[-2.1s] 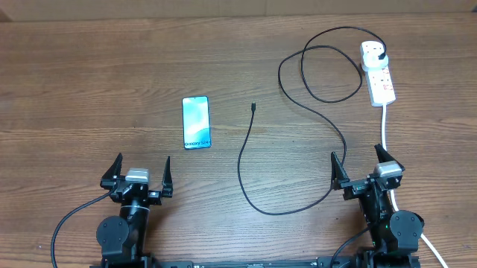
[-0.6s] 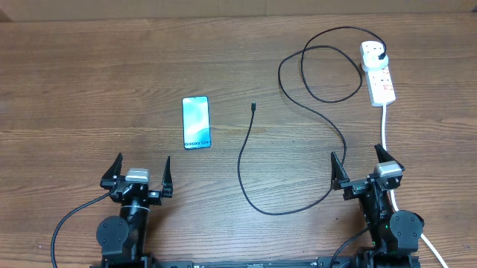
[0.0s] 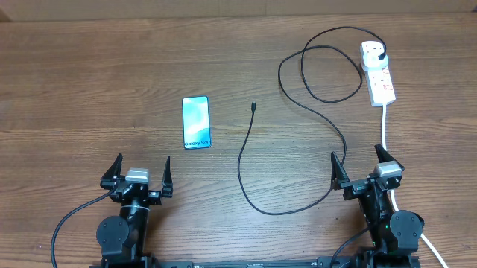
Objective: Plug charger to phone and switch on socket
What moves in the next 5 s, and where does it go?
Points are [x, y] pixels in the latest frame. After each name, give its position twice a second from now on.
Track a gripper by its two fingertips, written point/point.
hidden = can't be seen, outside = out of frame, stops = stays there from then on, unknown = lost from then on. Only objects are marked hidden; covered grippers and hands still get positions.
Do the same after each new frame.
robot's left gripper: [122, 156]/[164, 158] [122, 156]/[164, 158] [122, 156]/[164, 158] [123, 156]/[164, 158] [124, 158]/[164, 157] [120, 151]/[161, 151] [115, 118]/[157, 117] [134, 95]/[173, 92] [163, 102]/[195, 95] [177, 115]/[209, 106] [177, 108]/[207, 102]

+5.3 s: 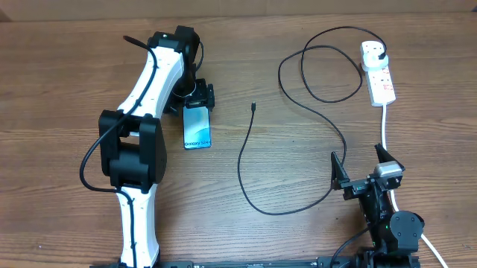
blue-screen Galaxy phone: [196, 123] [196, 123] [196, 123] [196, 123] [196, 123] [195, 123] [195, 124] [195, 125] [196, 120] [197, 107] [200, 108]
robot's left gripper: [179, 114]/[209, 109] [180, 117]/[211, 114] [181, 116]/[211, 116] [180, 120]/[210, 119] [179, 122]/[208, 120] [181, 123]/[206, 120] [183, 123]/[205, 120] [184, 123]/[204, 120] [185, 122]/[205, 119] [186, 102]/[206, 99] [186, 100]/[206, 97]

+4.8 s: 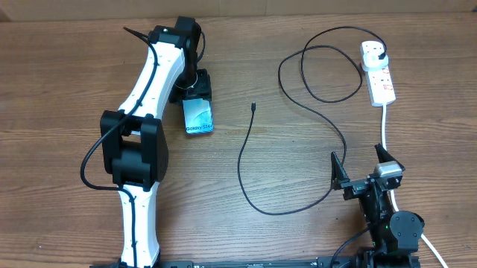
blue-screen Galaxy phone: [197, 106] [204, 111] [208, 112] [209, 112] [209, 112] [209, 112] [209, 113] [208, 113] [208, 114] [208, 115] [207, 105]
robot's left gripper: [185, 103]/[206, 100] [192, 110]/[211, 108] [193, 110]/[214, 107] [191, 107]/[214, 104] [190, 108]/[217, 104] [196, 110]/[224, 108] [194, 111]/[222, 109] [194, 113]/[220, 112] [197, 113]/[217, 112] [197, 114]/[217, 113] [195, 104]/[216, 103]

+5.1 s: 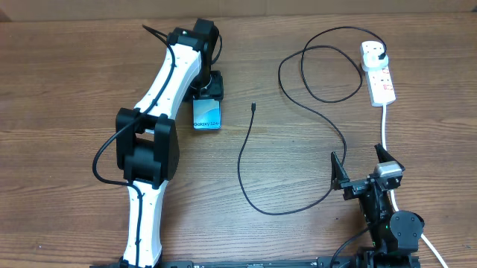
blue-screen Galaxy phone: [207, 103] [207, 99] [211, 106] [222, 114] [227, 109] [227, 108] [227, 108] [227, 107] [228, 110] [237, 119] [252, 128]
robot's left gripper: [195, 101]/[216, 99] [195, 98]/[216, 96] [202, 107]/[221, 102] [217, 120]/[233, 107] [233, 115]/[245, 96] [235, 114]/[246, 93] [225, 119]/[238, 101] [224, 117]/[237, 99] [219, 120]/[232, 102] [230, 128]/[244, 112] [244, 135]/[259, 121]
robot's right gripper: [335, 153]/[375, 145] [335, 153]/[375, 145] [335, 153]/[375, 145] [335, 153]/[375, 145] [335, 153]/[375, 145] [335, 153]/[375, 145] [321, 155]/[348, 151] [302, 125]/[319, 127] [271, 123]/[283, 132] [258, 124]/[271, 134] [259, 126]/[268, 134]

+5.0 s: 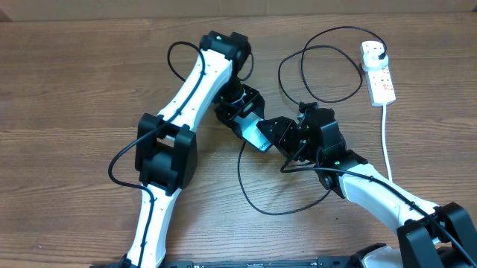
blue-screen Galaxy phone: [252, 128] [258, 128] [259, 128] [261, 129] [258, 135] [273, 122] [290, 106] [294, 76] [293, 75] [288, 76] [284, 74]
robot's left gripper: [244, 135]/[259, 121] [252, 135]/[267, 121] [253, 134]/[267, 119] [253, 134]/[267, 119] [261, 126]/[264, 122] [261, 113]/[265, 110] [256, 89]/[262, 81] [262, 77]/[269, 67] [277, 71]/[285, 61] [276, 69]/[282, 61] [278, 58]/[281, 52]
robot's right gripper: [259, 126]/[268, 134] [263, 130]/[269, 137] [265, 131]/[268, 136] [266, 132]/[267, 134] [264, 136]/[264, 136] [280, 125]/[280, 125] [294, 106]/[294, 106] [299, 81]/[299, 81] [293, 80]/[293, 80] [288, 80]/[288, 81] [282, 79]/[282, 79]

